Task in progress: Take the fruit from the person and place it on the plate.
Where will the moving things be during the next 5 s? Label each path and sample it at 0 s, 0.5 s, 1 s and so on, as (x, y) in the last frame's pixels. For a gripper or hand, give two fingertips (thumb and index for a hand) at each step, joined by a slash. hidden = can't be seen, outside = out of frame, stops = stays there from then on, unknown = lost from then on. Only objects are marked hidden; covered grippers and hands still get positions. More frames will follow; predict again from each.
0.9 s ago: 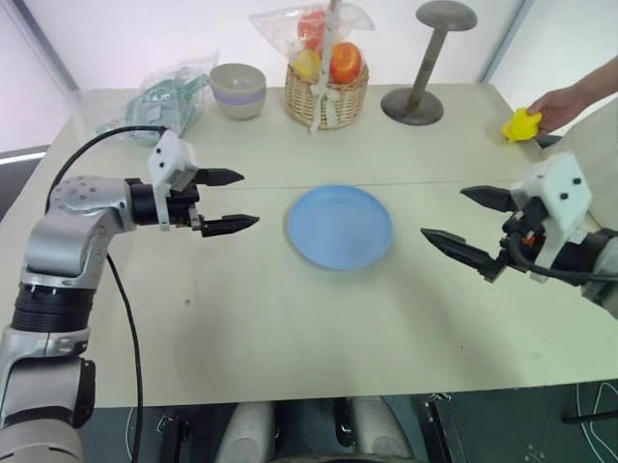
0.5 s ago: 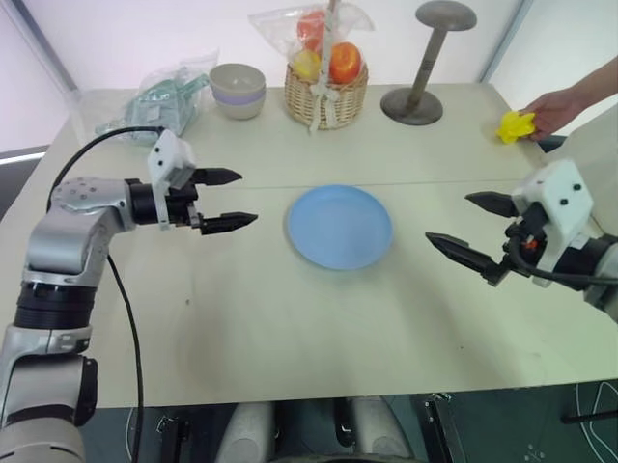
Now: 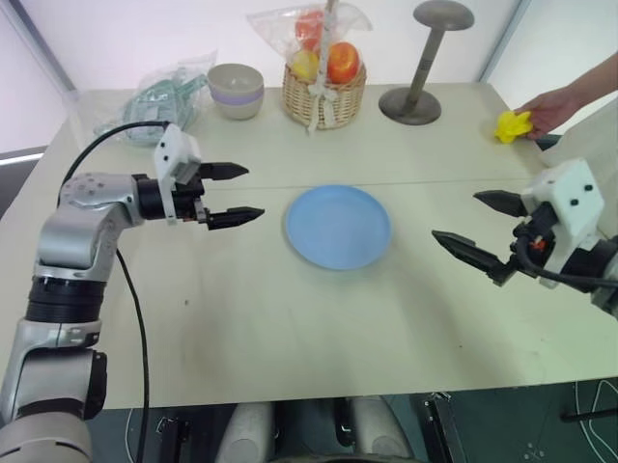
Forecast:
yellow star fruit: (514, 126) (504, 113) (263, 69) (251, 75) (239, 80) (236, 84) (235, 85) (233, 84) (255, 106) (293, 144) (320, 193)
left gripper: (249, 171)/(266, 210) (251, 172)/(267, 212) (258, 152)/(279, 192) (236, 130)/(269, 155) (214, 109)/(259, 117) (213, 99)/(257, 105) (213, 88)/(259, 93) (219, 87)/(248, 92) (244, 107)/(262, 116) (282, 139)/(291, 154) (308, 183)/(311, 203)
right gripper: (473, 195)/(432, 231) (477, 193)/(434, 229) (480, 184)/(434, 219) (474, 182)/(428, 217) (468, 180)/(423, 215) (471, 177)/(426, 212) (475, 179)/(428, 213) (477, 182)/(431, 215) (468, 184)/(423, 219) (453, 187)/(410, 223) (424, 195)/(387, 232)
person's hand: (515, 112)/(519, 117) (501, 98)/(504, 104) (267, 44)/(250, 40) (254, 50)/(238, 45) (241, 56)/(226, 51) (238, 60)/(223, 55) (237, 60)/(222, 55) (237, 61)/(221, 55) (326, 86)/(312, 83) (472, 126)/(464, 129) (565, 150)/(559, 157)

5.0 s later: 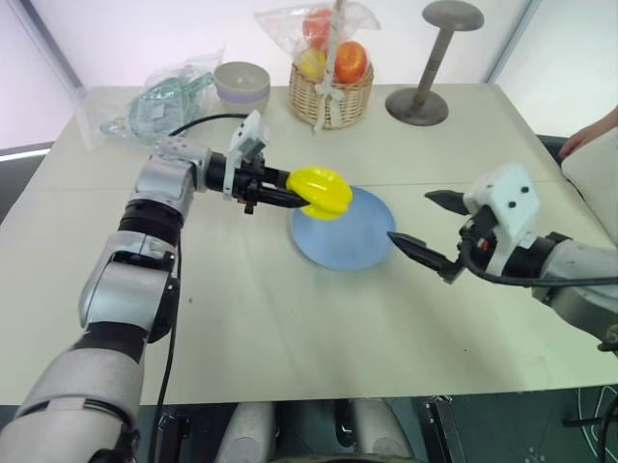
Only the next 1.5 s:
yellow star fruit: (320, 193) (341, 219) (325, 226) (318, 225)
left gripper: (308, 183)/(311, 203) (327, 193)/(328, 221) (314, 189)/(313, 224) (288, 175)/(287, 215)
right gripper: (424, 195)/(387, 232) (423, 201)/(386, 239) (428, 206)/(390, 243) (429, 206)/(392, 244)

